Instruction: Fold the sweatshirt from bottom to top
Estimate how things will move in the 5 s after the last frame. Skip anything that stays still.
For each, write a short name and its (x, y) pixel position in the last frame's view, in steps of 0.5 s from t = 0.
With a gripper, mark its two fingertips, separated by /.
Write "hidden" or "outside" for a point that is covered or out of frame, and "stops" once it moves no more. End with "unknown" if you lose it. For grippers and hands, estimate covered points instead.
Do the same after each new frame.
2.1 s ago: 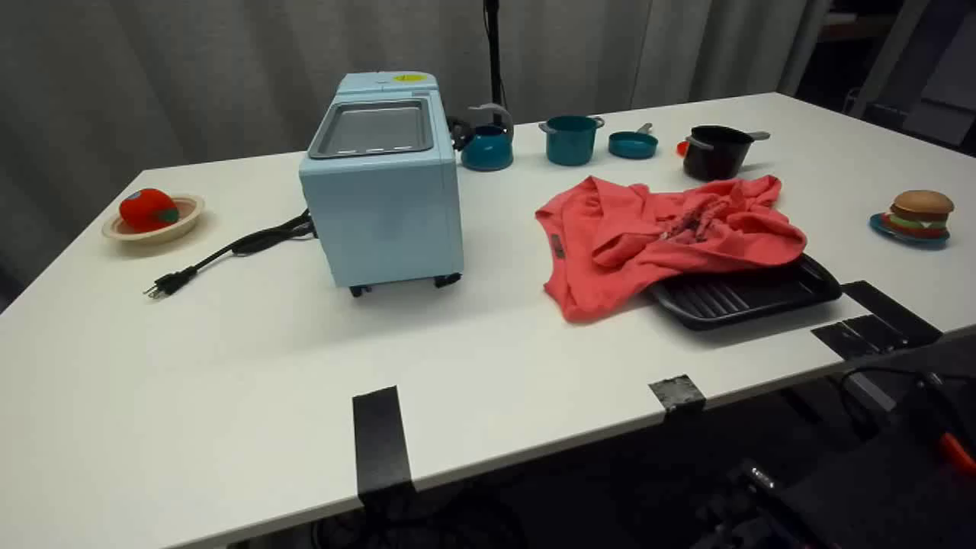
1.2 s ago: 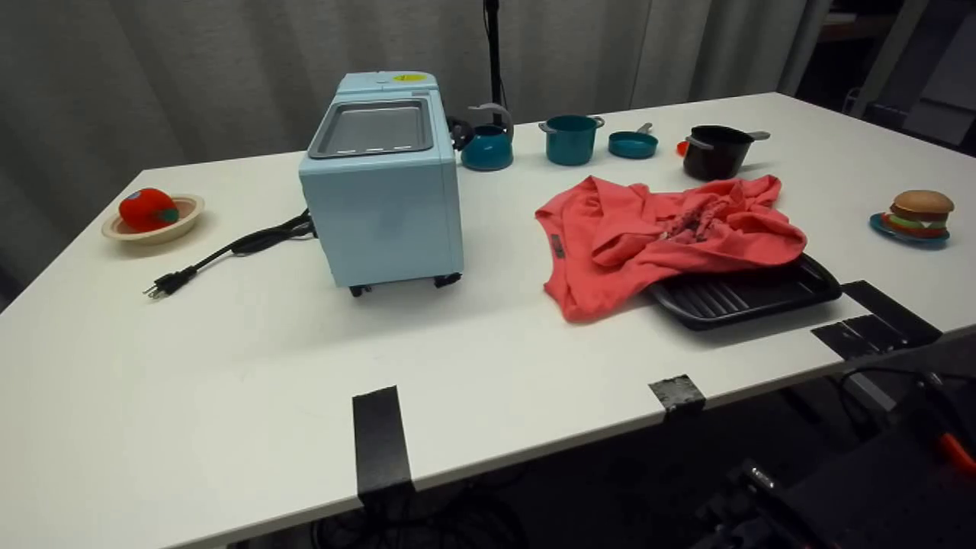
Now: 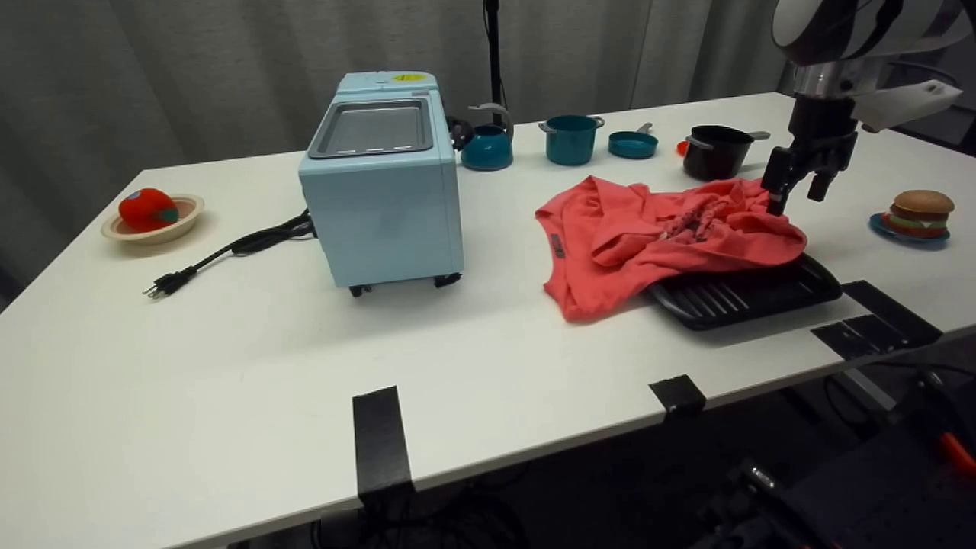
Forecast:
coral red sweatshirt: (660, 239) (656, 241) (656, 239) (656, 239) (654, 238) (638, 236) (630, 240) stops
gripper: (814, 200)/(777, 215) (780, 225)/(747, 240) (766, 226)/(747, 235) (752, 217)/(751, 218) (710, 185)/(710, 185) (626, 159)/(626, 160) (591, 192)/(587, 195) (644, 137)/(624, 155) (721, 137)/(692, 158) (711, 174)/(685, 195) (688, 202)/(667, 219)

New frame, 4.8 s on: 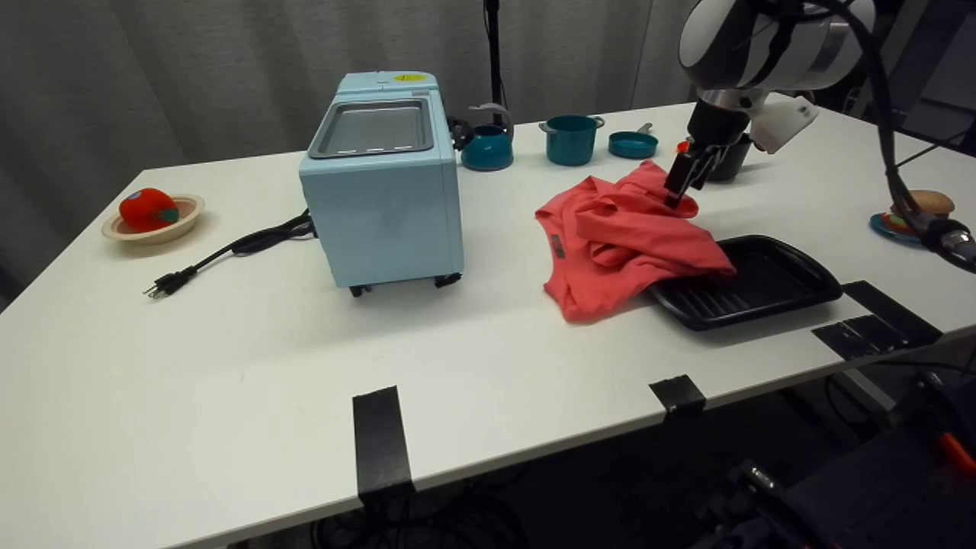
gripper: (694, 188)/(671, 208) (678, 218)/(666, 228) (666, 196)/(665, 197) (649, 169)/(646, 173) (648, 173)/(644, 176) (656, 164)/(648, 174) (668, 156)/(648, 181) (668, 166)/(653, 184) (665, 171)/(663, 173) (666, 180)/(666, 180) (672, 172)/(657, 181)

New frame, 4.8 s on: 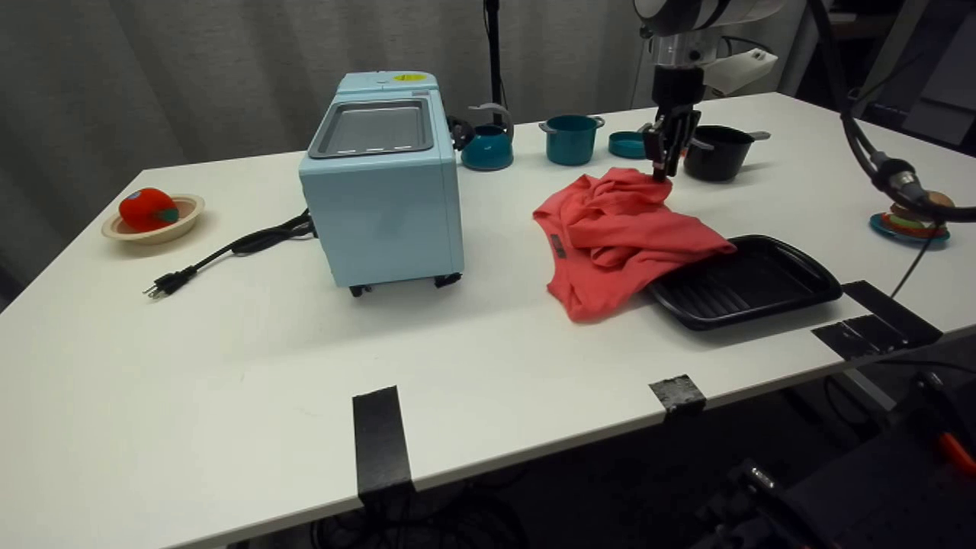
gripper: (669, 176)/(661, 181) (675, 165)/(652, 181) (681, 169)/(655, 184) (680, 171)/(655, 187) (664, 191)/(645, 206) (650, 199)/(645, 204) (642, 193)/(641, 195) (612, 184)/(608, 188) (609, 171)/(589, 189) (635, 132)/(606, 155) (684, 98)/(653, 122)

